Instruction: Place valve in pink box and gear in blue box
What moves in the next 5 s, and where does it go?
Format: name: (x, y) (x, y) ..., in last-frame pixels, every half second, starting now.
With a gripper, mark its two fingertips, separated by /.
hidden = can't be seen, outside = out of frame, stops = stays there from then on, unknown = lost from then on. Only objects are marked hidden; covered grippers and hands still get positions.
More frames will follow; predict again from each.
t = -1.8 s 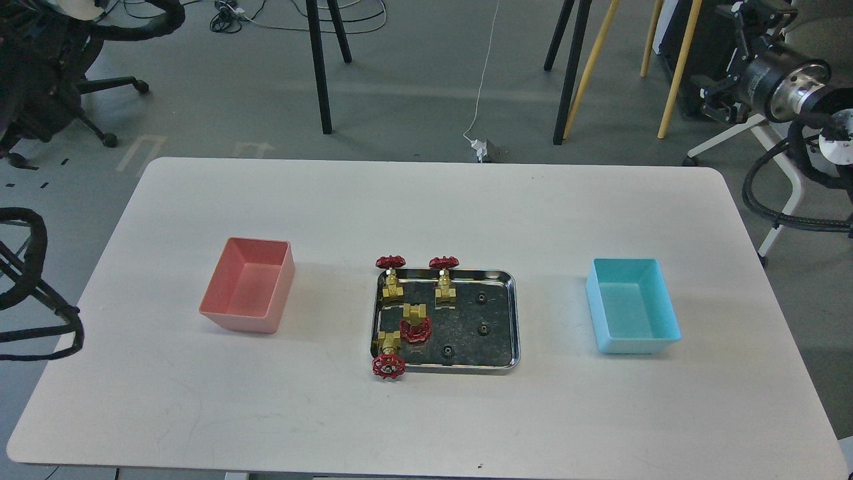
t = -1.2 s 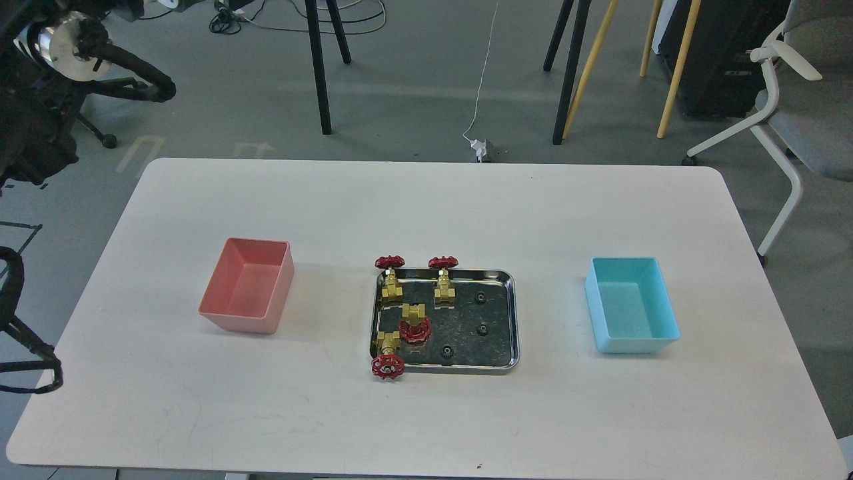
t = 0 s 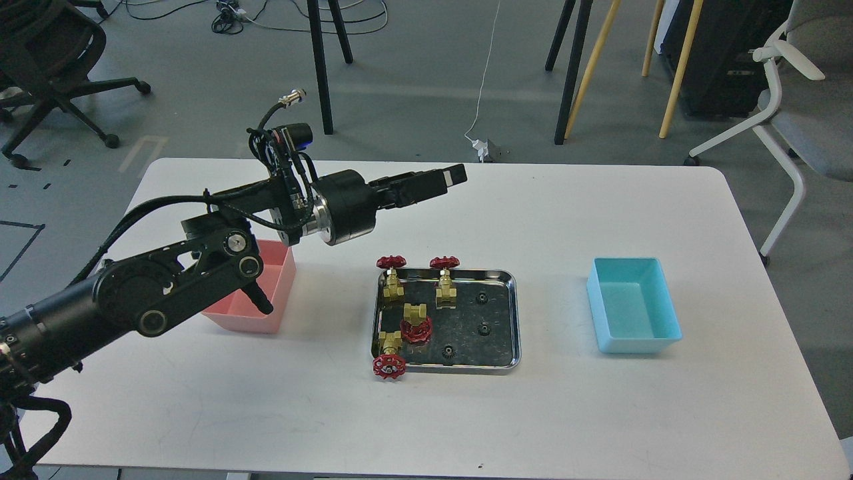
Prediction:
brass valve with red handwheel: (414, 324) (414, 324) (414, 324) (414, 324) (414, 324) (414, 324) (414, 324) (414, 324) (417, 323) (419, 306) (345, 242)
robot's left gripper: (457, 178)/(420, 185) (449, 142)/(418, 164) (476, 252)/(441, 228) (434, 313)/(407, 269) (448, 319)/(422, 274) (445, 329)/(420, 285) (422, 321)/(398, 280) (422, 322)/(408, 295) (421, 318)/(415, 306) (425, 304)/(418, 292) (336, 221)/(325, 213)

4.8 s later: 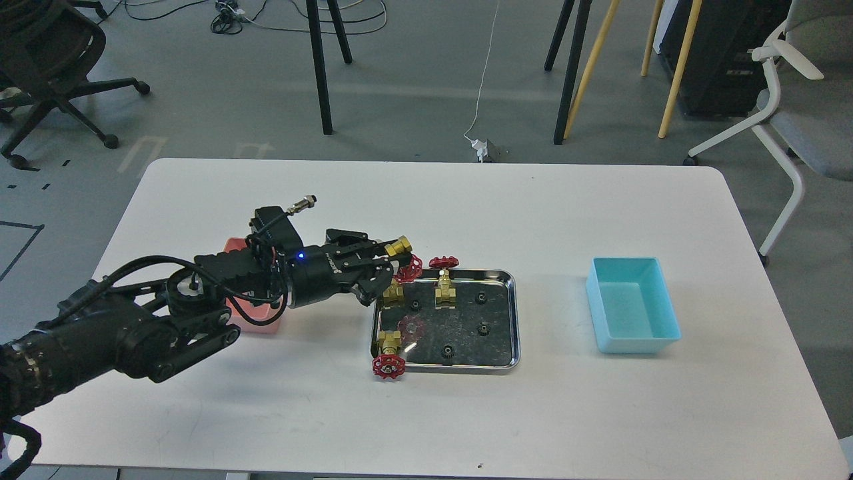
brass valve with red handwheel: (404, 260) (287, 224) (248, 252) (235, 301) (234, 308) stops
robot's left gripper: (404, 257)/(395, 247) (285, 220)/(274, 212) (246, 247)/(235, 240) (257, 268)/(231, 256) (241, 125)/(208, 137) outside outside outside outside outside outside
robot's right gripper: outside outside outside/(852, 262) outside outside (725, 99)/(737, 143) (545, 225)/(581, 210) (482, 305)/(512, 271) (471, 334)/(499, 297) (478, 352)/(505, 316) (468, 354)/(493, 320)

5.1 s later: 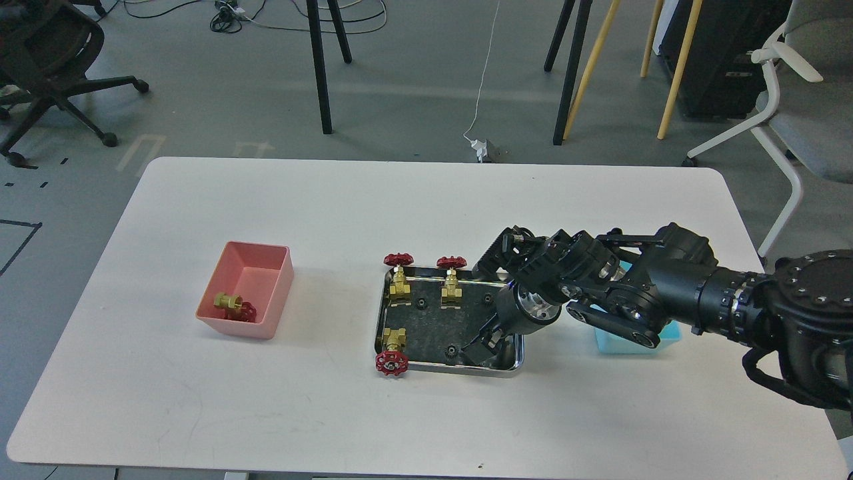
robot's right gripper: (466, 352)/(491, 319) (469, 350)/(494, 316) (472, 353)/(492, 322) (475, 342)/(487, 320) (477, 339)/(487, 320) (476, 336)/(485, 320) (474, 336)/(483, 320) (477, 342)/(485, 325) (480, 338)/(484, 330) (459, 297)/(462, 291) (563, 233)/(569, 229)

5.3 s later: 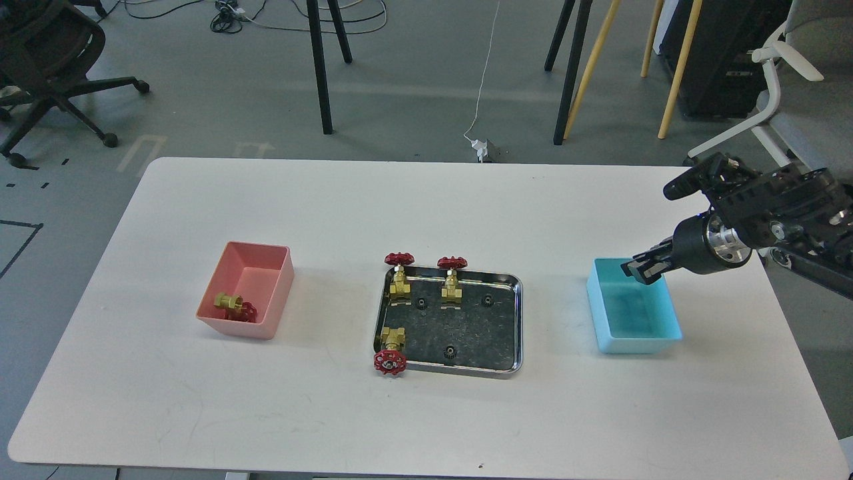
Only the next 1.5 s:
small black gear: (629, 271) (629, 289) (626, 305) (624, 317)
robot's right gripper: (624, 267)/(630, 263) (626, 292)/(655, 274) (602, 206)/(640, 193) (643, 13)/(656, 61)

